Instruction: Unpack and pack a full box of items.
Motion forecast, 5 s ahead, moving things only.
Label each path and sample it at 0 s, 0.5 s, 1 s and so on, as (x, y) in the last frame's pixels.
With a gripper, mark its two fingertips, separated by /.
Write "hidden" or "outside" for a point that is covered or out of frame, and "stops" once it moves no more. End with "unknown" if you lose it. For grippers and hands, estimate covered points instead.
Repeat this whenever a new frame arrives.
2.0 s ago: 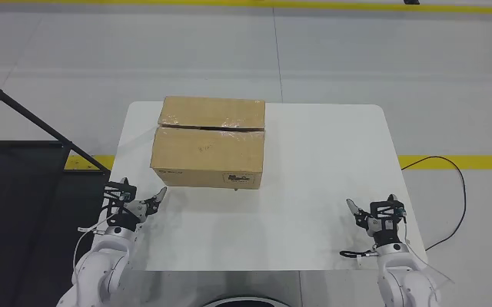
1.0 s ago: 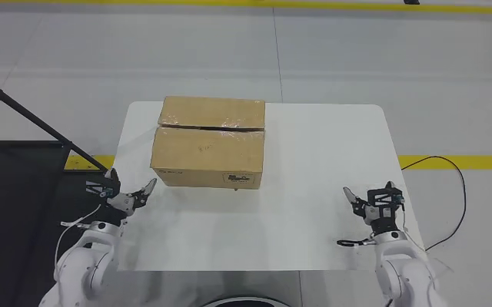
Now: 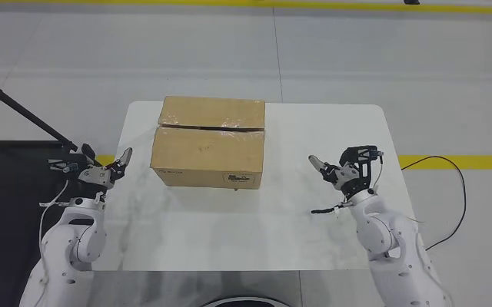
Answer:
brown cardboard box: (210, 144) (210, 144) (210, 144) (210, 144) (210, 144) (210, 144) (210, 144) (210, 144) (212, 150) (214, 157) (216, 163)
robot's left gripper: (80, 146)/(133, 150) (76, 148)/(128, 150) (76, 146)/(128, 148) (80, 149)/(130, 150) (82, 151)/(131, 152) (87, 150)/(136, 152) (83, 151)/(133, 152) (82, 152)/(132, 153) (84, 151)/(134, 151) (78, 149)/(129, 150) (77, 151)/(124, 158)
robot's right gripper: (307, 157)/(345, 152) (283, 141)/(311, 138) (285, 129)/(299, 135) (266, 124)/(273, 133) (262, 121)/(264, 131) (261, 136)/(261, 137) (255, 146)/(257, 143) (256, 147)/(257, 146) (256, 153)/(256, 153) (254, 172)/(254, 171) (258, 183)/(258, 183)

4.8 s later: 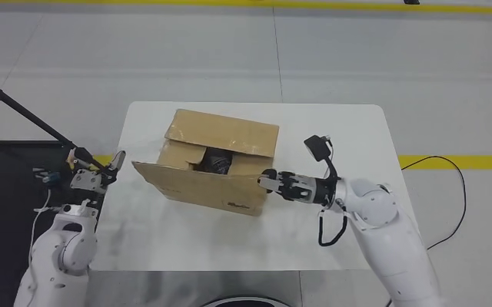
robot's left gripper: (76, 149)/(125, 153) (87, 152)/(129, 169) (89, 152)/(131, 171) (116, 164)/(143, 198) (150, 174)/(173, 212) (158, 180)/(179, 220) (161, 183)/(179, 225) (125, 166)/(146, 202) (103, 160)/(120, 185) (106, 161)/(122, 185) (108, 159)/(125, 182)
robot's right gripper: (256, 180)/(256, 179) (259, 186)/(259, 186) (268, 192)/(267, 176) (302, 154)/(301, 145) (304, 150)/(303, 143) (305, 146)/(304, 143) (309, 137)/(306, 142) (315, 134)/(303, 149) (298, 150)/(287, 160) (292, 151)/(280, 162) (308, 162)/(280, 167)

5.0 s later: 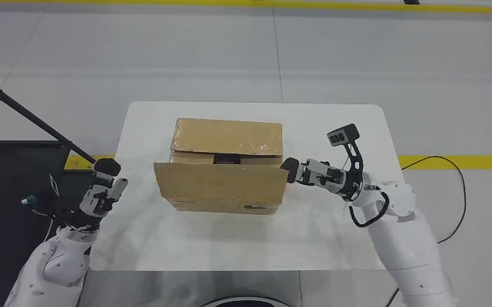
brown cardboard box: (224, 167) (223, 176) (223, 181) (223, 181) (223, 181) (223, 181) (223, 181) (223, 180) (223, 176) (223, 172) (223, 167)
robot's left gripper: (108, 159)/(125, 182) (112, 154)/(126, 183) (155, 168)/(153, 215) (172, 195)/(170, 245) (175, 219)/(174, 268) stops
robot's right gripper: (308, 162)/(280, 167) (294, 229)/(271, 213) (265, 241)/(262, 223) (263, 219)/(262, 206) (279, 178)/(270, 179) (289, 163)/(276, 170) (285, 141)/(273, 162) (279, 127)/(270, 150) (269, 102)/(264, 121) (267, 101)/(261, 119) (277, 84)/(265, 106)

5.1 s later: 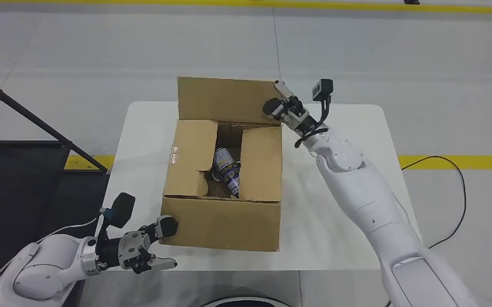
brown cardboard box: (223, 167) (223, 174) (223, 176) (223, 178) (223, 176) (223, 170) stops
robot's left gripper: (175, 219)/(174, 267) (175, 219)/(174, 267) (176, 218)/(177, 266) (177, 222)/(178, 270) (174, 216)/(175, 265) (141, 189)/(144, 236) (123, 179)/(136, 211) (123, 178)/(137, 210) (112, 172)/(132, 197) (102, 176)/(125, 200) (102, 180)/(126, 203)
robot's right gripper: (277, 81)/(266, 104) (272, 79)/(269, 103) (272, 80)/(270, 104) (270, 83)/(271, 109) (274, 77)/(273, 104) (265, 72)/(254, 95) (237, 104)/(230, 133) (230, 110)/(227, 138) (210, 133)/(219, 160) (194, 126)/(207, 151) (174, 112)/(191, 134)

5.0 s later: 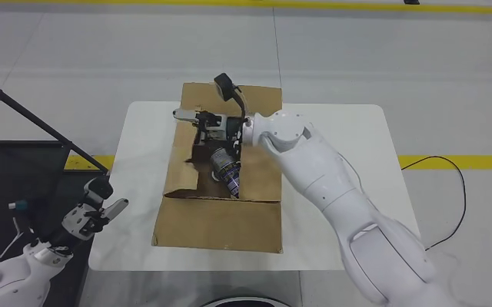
robot's left gripper: (102, 180)/(126, 203) (101, 184)/(125, 207) (100, 187)/(123, 210) (89, 189)/(112, 210) (88, 189)/(110, 213) (77, 184)/(101, 210) (77, 184)/(101, 210) (83, 171)/(107, 203) (126, 155)/(143, 192) (190, 157)/(202, 197) (221, 166)/(236, 203)
robot's right gripper: (174, 112)/(191, 134) (156, 104)/(176, 125) (138, 113)/(163, 129) (127, 130)/(156, 140) (127, 136)/(157, 147) (129, 137)/(158, 149) (128, 135)/(156, 147) (139, 129)/(160, 134) (192, 122)/(197, 123) (262, 162)/(258, 149) (285, 161)/(280, 152)

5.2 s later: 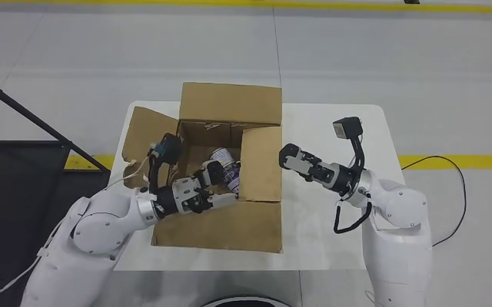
robot's left gripper: (220, 166)/(237, 200) (224, 166)/(245, 176) (232, 169)/(252, 171) (240, 170)/(256, 169) (240, 168)/(254, 167) (244, 160)/(257, 161) (263, 151)/(279, 156) (287, 152)/(308, 158) (300, 167)/(325, 173) (298, 171)/(327, 178) (301, 166)/(330, 172)
robot's right gripper: (285, 161)/(280, 152) (285, 161)/(280, 152) (285, 161)/(280, 152) (285, 161)/(280, 152) (285, 161)/(280, 152) (286, 161)/(281, 152) (315, 168)/(307, 155) (342, 178)/(331, 166) (368, 184)/(352, 172) stops

